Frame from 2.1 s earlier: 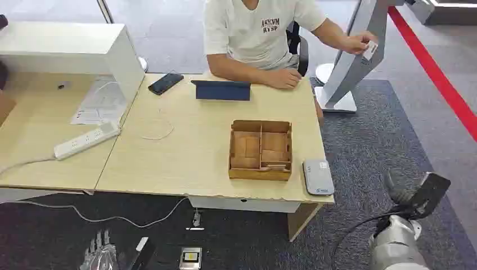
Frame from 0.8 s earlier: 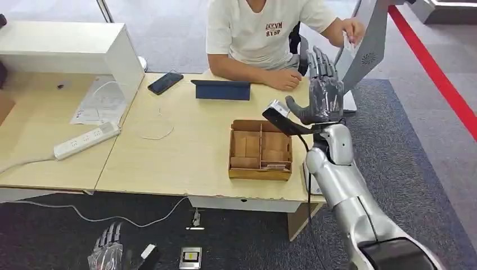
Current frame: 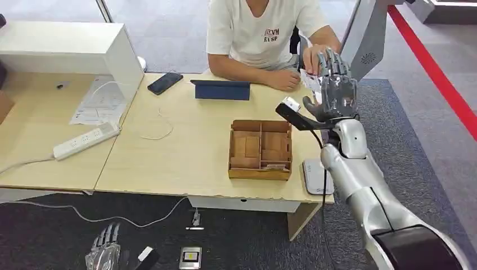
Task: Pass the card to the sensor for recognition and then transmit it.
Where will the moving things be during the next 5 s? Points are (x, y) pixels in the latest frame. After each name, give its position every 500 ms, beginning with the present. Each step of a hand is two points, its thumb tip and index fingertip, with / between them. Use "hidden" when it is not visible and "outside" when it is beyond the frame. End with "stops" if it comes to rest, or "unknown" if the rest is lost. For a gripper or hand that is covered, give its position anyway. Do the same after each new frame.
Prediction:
white printed card: (311, 81) (325, 81) (328, 79) (322, 87) (319, 97) (338, 121) (341, 142) (341, 158) (340, 172) (331, 175) (321, 177)
left robot hand: (127, 252)/(118, 224) (127, 253)/(119, 225) (127, 253)/(119, 225) (129, 252)/(121, 223) (128, 252)/(120, 223) (126, 252)/(118, 225) (123, 254)/(113, 226) (122, 255)/(112, 227) (122, 255)/(113, 227) (121, 255)/(112, 227) (117, 257)/(107, 230)
right robot hand: (305, 98)/(320, 52) (322, 89)/(330, 51) (328, 85)/(330, 67) (322, 94)/(318, 76) (319, 104)/(313, 87) (338, 128)/(331, 113) (341, 148)/(334, 135) (341, 165)/(336, 150) (337, 179)/(335, 164) (331, 182)/(326, 168) (320, 185)/(315, 171)
human hand on the left: (294, 72)/(300, 78) (294, 74)/(300, 79) (294, 74)/(300, 79) (293, 73)/(298, 78) (290, 72)/(295, 78) (286, 69)/(290, 78) (247, 63)/(246, 72) stops
human hand on the right: (306, 69)/(315, 73) (316, 72)/(323, 75) (318, 67)/(325, 69) (295, 89)/(302, 85) (283, 108)/(289, 113) (281, 107)/(285, 113) stops

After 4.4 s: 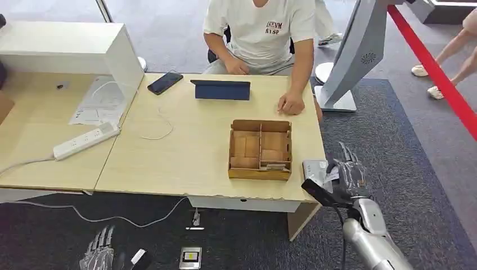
white printed card: (333, 175) (323, 177) (313, 179) (308, 175) (298, 143) (274, 114) (259, 102) (264, 80) hidden hidden hidden
left robot hand: (121, 254)/(113, 227) (118, 257)/(108, 229) (115, 259)/(103, 232) (114, 260)/(101, 233) (110, 261)/(97, 235) (110, 261)/(95, 234) (120, 258)/(106, 229) (129, 254)/(121, 223) (132, 253)/(127, 222) (131, 255)/(126, 224) (130, 257)/(126, 226)
right robot hand: (333, 182)/(328, 168) (323, 184)/(317, 171) (312, 186)/(307, 173) (307, 183)/(301, 170) (297, 150)/(290, 137) (275, 123)/(267, 108) (260, 110)/(251, 95) (264, 88)/(256, 73) (270, 83)/(267, 60) (278, 88)/(283, 53) (286, 94)/(299, 46)
human hand on the right: (279, 107)/(283, 113) (279, 107)/(284, 113) (279, 106)/(284, 113) (279, 106)/(284, 113) (280, 92)/(287, 99) (271, 73)/(283, 81) (253, 74)/(266, 82) (250, 67)/(263, 74) (258, 68)/(269, 75) (274, 75)/(281, 82) (289, 83)/(293, 89)

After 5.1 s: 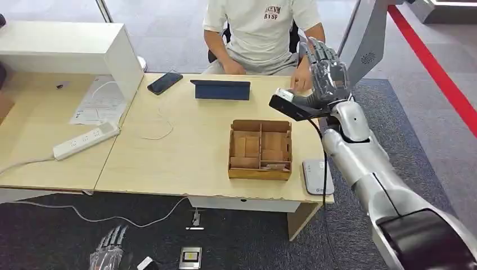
tan card: (275, 166) (275, 166) (275, 166) (275, 166) (275, 166) (275, 166) (275, 166) (275, 166) (275, 164) (275, 161) (278, 117)
left robot hand: (130, 257)/(126, 227) (126, 260)/(120, 230) (122, 262)/(114, 233) (121, 263)/(113, 234) stops
right robot hand: (288, 95)/(303, 45) (282, 132)/(296, 84) (275, 170)/(290, 124) (273, 177)/(283, 133) (272, 176)/(276, 134) (271, 176)/(270, 135) (273, 177)/(271, 137) (274, 175)/(272, 145) (275, 171)/(272, 157) (276, 168)/(272, 156) (283, 121)/(278, 110)
human hand on the left: (241, 67)/(242, 75) (248, 65)/(248, 74) (255, 64)/(254, 74) (255, 64)/(254, 74) (253, 64)/(253, 74) stops
human hand on the right: (292, 84)/(295, 91) (288, 85)/(292, 93) (284, 85)/(288, 94) (283, 85)/(288, 95) (283, 86)/(288, 95) (283, 87)/(288, 95) (283, 87)/(288, 95) (283, 87)/(288, 95) (283, 87)/(288, 95) (284, 87)/(289, 95) (284, 77)/(293, 88)

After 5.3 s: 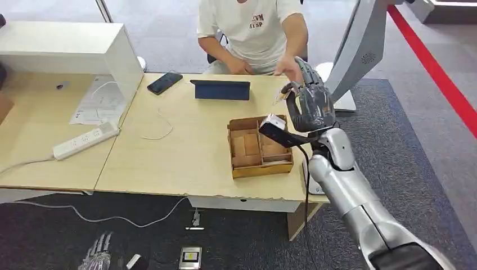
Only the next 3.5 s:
tan card: (282, 95) (282, 71) (306, 72) (279, 66) (236, 41) (247, 69) (259, 110) (271, 152)
left robot hand: (118, 262)/(111, 233) (124, 261)/(118, 230) (130, 258)/(124, 227) (136, 258)/(133, 227) (134, 259)/(131, 228) (107, 263)/(95, 236) (100, 265)/(84, 240) (94, 267)/(73, 245)
right robot hand: (289, 98)/(283, 89) (288, 69)/(283, 54) (314, 72)/(310, 59) (322, 84)/(333, 38) (291, 113)/(290, 62) (383, 99)/(433, 22) (405, 148)/(449, 98) (428, 196)/(464, 173)
human hand on the left: (250, 66)/(250, 75) (248, 66)/(248, 75) (250, 66)/(250, 75) (239, 60)/(238, 68) (233, 34)/(236, 39) (249, 57)/(245, 68) (257, 102)/(259, 111) (265, 146)/(272, 153)
human hand on the right: (276, 73)/(290, 84) (271, 59)/(285, 66) (294, 63)/(306, 72) (277, 65)/(281, 72) (259, 49)/(259, 60) (279, 111)/(285, 127) (280, 114)/(286, 129) (282, 117)/(287, 132)

